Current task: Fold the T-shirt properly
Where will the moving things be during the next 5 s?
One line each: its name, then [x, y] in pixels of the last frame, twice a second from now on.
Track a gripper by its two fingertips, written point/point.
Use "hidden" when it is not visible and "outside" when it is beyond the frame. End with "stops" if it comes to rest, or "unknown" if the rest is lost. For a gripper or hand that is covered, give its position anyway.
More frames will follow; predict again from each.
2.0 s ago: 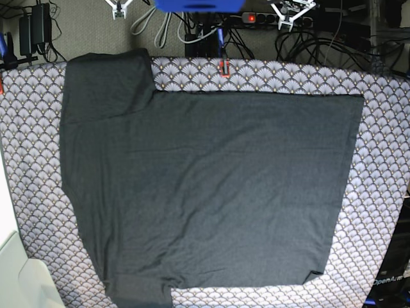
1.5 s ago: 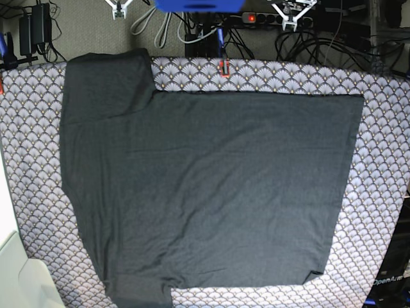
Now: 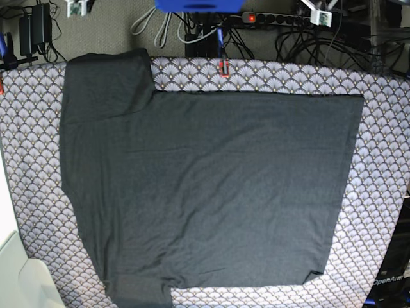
robot's left gripper: [297, 13]/[297, 13] [337, 46]/[336, 46] [347, 57]/[324, 60] [342, 67]/[321, 71] [342, 67]/[321, 70] [341, 67]/[320, 70] [364, 84]/[353, 87] [355, 72]/[352, 73] [371, 90]/[362, 95] [368, 99]/[360, 104] [366, 103]/[358, 109]
robot's right gripper: [90, 10]/[89, 10] [80, 62]/[79, 62] [76, 83]/[65, 81] [71, 90]/[61, 87] [72, 81]/[63, 78] [77, 79]/[68, 76] [75, 81]/[73, 80] [80, 81]/[79, 81] [80, 74]/[80, 74] stops

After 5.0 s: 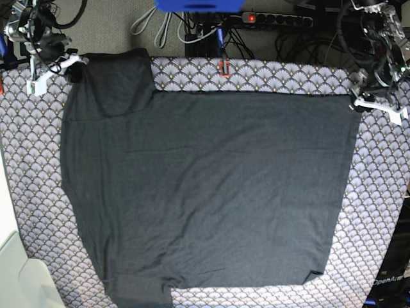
dark grey T-shirt: [199, 182] [199, 182] [199, 182] [199, 182] [198, 182] [199, 194] [199, 206] [199, 217] [201, 221] stops
robot's left gripper: [366, 103]/[358, 109] [368, 104]/[360, 110] [357, 109]/[350, 113] [354, 109]/[353, 110] [352, 113]/[351, 113] [362, 131]/[361, 132] [370, 159]/[369, 160] [370, 183]/[369, 184] [364, 197]/[363, 198] [365, 203]/[364, 204] [369, 196]/[357, 207]
robot's right gripper: [80, 75]/[80, 74] [80, 75]/[80, 74] [80, 75]/[80, 74] [80, 75]/[79, 75] [74, 96]/[73, 96] [67, 132]/[66, 132] [58, 170]/[57, 169] [50, 199]/[49, 199] [68, 212]/[67, 212] [67, 219]/[66, 219] [78, 207]/[68, 205]

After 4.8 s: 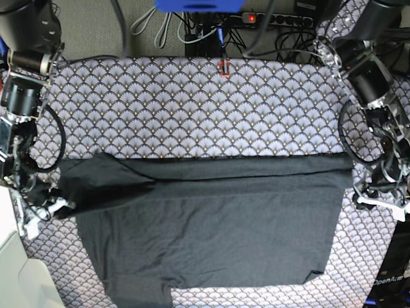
dark grey T-shirt: [202, 221] [202, 221] [202, 221] [202, 221] [202, 221] [202, 221] [202, 221] [202, 220] [202, 216] [203, 211] [205, 205]
robot's left gripper: [368, 197]/[358, 206] [366, 174]/[354, 184] [368, 161]/[356, 170] [355, 160]/[344, 170] [346, 163]/[341, 167] [345, 164]/[344, 165] [345, 164]/[344, 164] [344, 159]/[344, 160] [353, 157]/[352, 158] [377, 143]/[376, 144] [379, 140]/[377, 141]
robot's right gripper: [66, 214]/[64, 213] [78, 208]/[65, 205] [76, 190]/[61, 188] [76, 185]/[60, 183] [71, 185]/[55, 183] [68, 171]/[53, 168] [67, 163]/[56, 161] [66, 163]/[65, 163] [61, 161]/[60, 161] [52, 137]/[51, 138] [44, 151]/[42, 151]

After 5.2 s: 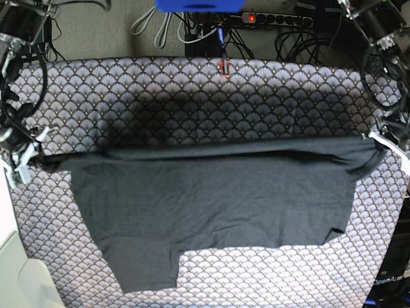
dark grey T-shirt: [205, 202] [205, 202] [206, 201] [207, 200] [207, 199] [208, 200] [208, 195] [209, 189] [209, 182] [211, 165] [212, 159]
robot's left gripper: [381, 147]/[380, 148] [383, 159]/[381, 159] [384, 161]/[383, 161] [384, 158]/[383, 158] [383, 158]/[382, 158] [384, 158]/[383, 158] [382, 149]/[381, 149] [385, 147]/[384, 147] [387, 127]/[386, 128] [383, 102]/[382, 102] [382, 87]/[379, 88]
robot's right gripper: [44, 161]/[43, 162] [55, 168]/[53, 169] [56, 168]/[55, 169] [68, 176]/[66, 177] [71, 184]/[70, 184] [53, 190]/[51, 191] [70, 174]/[68, 174] [65, 169]/[63, 170] [57, 117]/[55, 118] [65, 81]/[64, 81] [70, 75]/[68, 76]

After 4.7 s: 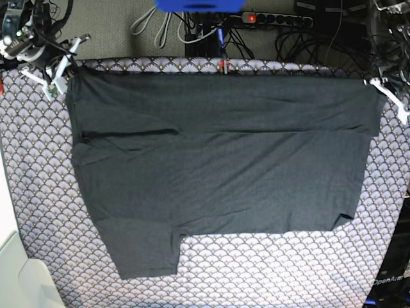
robot's left gripper: [382, 90]/[381, 90] [387, 86]/[374, 88] [391, 87]/[371, 89] [394, 91]/[374, 93] [398, 106]/[377, 108] [408, 127]/[387, 129] [395, 169]/[375, 176] [365, 190]/[344, 194] [369, 207]/[348, 210] [383, 207]/[362, 210] [380, 202]/[359, 205]
robot's right gripper: [76, 71]/[74, 72] [70, 75]/[68, 75] [67, 75]/[66, 75] [63, 75]/[55, 78] [55, 73]/[38, 79] [23, 105]/[6, 106] [38, 166]/[20, 169] [67, 184]/[51, 188] [87, 217]/[72, 218] [85, 217]/[69, 215] [101, 200]/[85, 200]

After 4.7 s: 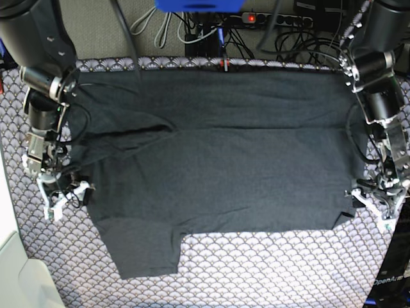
dark grey T-shirt: [209, 157] [209, 157] [209, 157] [209, 157] [209, 157] [209, 157] [209, 157] [210, 154] [210, 151] [211, 146] [211, 144]
robot's left gripper: [381, 201]/[359, 204] [379, 198]/[358, 201] [365, 188]/[345, 192] [369, 187]/[350, 194] [367, 188]/[348, 195] [360, 190]/[354, 193] [363, 193]/[362, 193] [366, 196]/[365, 196] [369, 194]/[368, 194] [375, 201]/[374, 202] [374, 195]/[373, 196]
robot's right gripper: [87, 202]/[72, 200] [102, 200]/[87, 201] [96, 200]/[95, 200] [96, 199]/[95, 199] [96, 199]/[95, 199] [96, 199]/[95, 199] [92, 197]/[91, 197] [85, 199]/[84, 199] [75, 202]/[74, 202] [66, 205]/[65, 204] [68, 197]/[66, 197]

